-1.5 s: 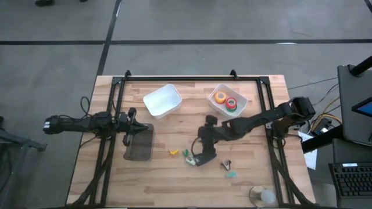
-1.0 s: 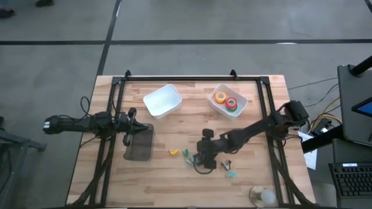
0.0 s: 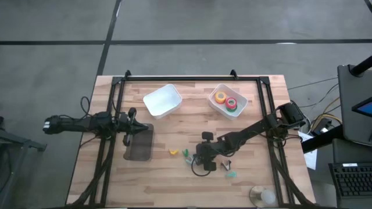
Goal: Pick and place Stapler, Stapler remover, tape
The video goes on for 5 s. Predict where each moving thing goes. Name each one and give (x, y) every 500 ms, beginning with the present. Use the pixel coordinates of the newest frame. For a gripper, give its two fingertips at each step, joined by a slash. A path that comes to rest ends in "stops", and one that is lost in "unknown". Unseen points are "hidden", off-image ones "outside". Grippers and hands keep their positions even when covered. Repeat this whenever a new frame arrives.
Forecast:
black stapler: (204, 158) (204, 157) (204, 156) (204, 156) (204, 156) (204, 155) (204, 155) (204, 153) (204, 150) (204, 147) (195, 138)
robot's right gripper: (199, 155)/(198, 152) (198, 154)/(198, 153) (200, 151)/(200, 150) (200, 152)/(200, 150) (200, 151)/(200, 149) (200, 151)/(200, 149) (200, 150)/(200, 149) (201, 148)/(201, 147) (200, 145)/(200, 144) (200, 144)/(200, 143) (191, 133)/(192, 132)

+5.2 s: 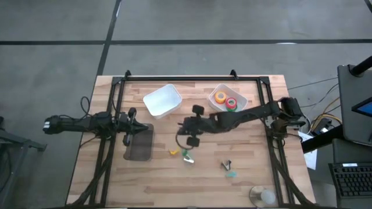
black stapler: (187, 129) (179, 111) (170, 99) (164, 94) (164, 95) (167, 98) (169, 99) stops
robot's right gripper: (184, 125)/(184, 124) (177, 103)/(178, 102) (171, 94)/(172, 94) (164, 88)/(164, 87) (165, 90)/(165, 89) (167, 92)/(168, 91) (168, 93)/(169, 92) (169, 96)/(170, 94) (171, 99)/(172, 97) (189, 122)/(189, 120) (204, 138)/(205, 135)

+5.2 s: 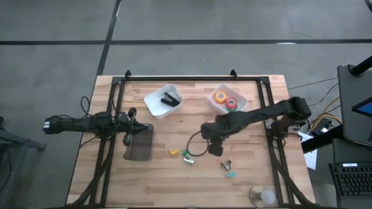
robot's right gripper: (213, 142)/(214, 139) (230, 156)/(233, 152) (230, 163)/(234, 159) (230, 164)/(233, 161) (230, 165)/(233, 162) (229, 165)/(232, 162) (229, 165)/(231, 162) (231, 166)/(233, 163) (217, 159)/(218, 156) (214, 153)/(214, 151) (215, 153)/(215, 153)

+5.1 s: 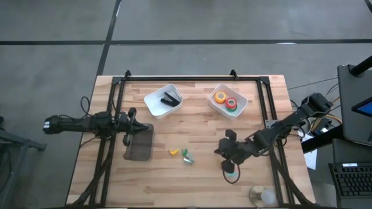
robot's left gripper: (148, 128)/(148, 128) (143, 112)/(142, 112) (158, 120)/(156, 125) (171, 136)/(173, 144) (178, 146)/(181, 154) (177, 149)/(179, 157) (177, 149)/(179, 157) (178, 150)/(179, 153) (179, 145)/(180, 147) (179, 129)/(180, 131) (167, 100)/(169, 101)

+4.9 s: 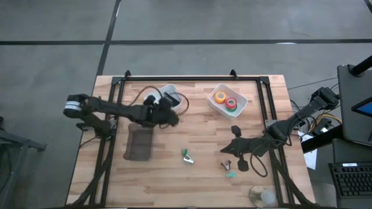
green staple remover: (185, 152) (185, 152) (185, 152) (185, 152) (185, 152) (185, 152) (185, 152) hidden hidden (180, 133) (173, 110)
robot's left gripper: (169, 104)/(170, 104) (165, 98)/(167, 99) (172, 105)/(173, 106) (183, 134)/(184, 135) (184, 147)/(184, 152) (184, 148)/(182, 154) (185, 149)/(183, 154) (185, 153)/(184, 156) (184, 155)/(184, 156) (178, 138)/(178, 139) (169, 103)/(169, 103)

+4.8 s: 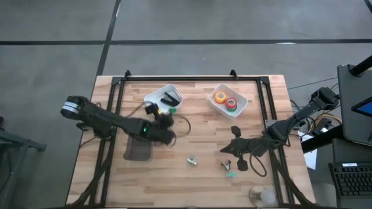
green staple remover: (173, 110) hidden hidden hidden hidden (167, 98) stops
robot's left gripper: (171, 112)/(171, 113) (168, 99)/(168, 99) (166, 100)/(167, 100) (167, 101)/(167, 101) (169, 96)/(173, 100) (187, 115)/(188, 122) (198, 141)/(197, 150) (196, 150)/(196, 158) (197, 153)/(196, 160) (196, 156)/(196, 157) (194, 155)/(194, 155)

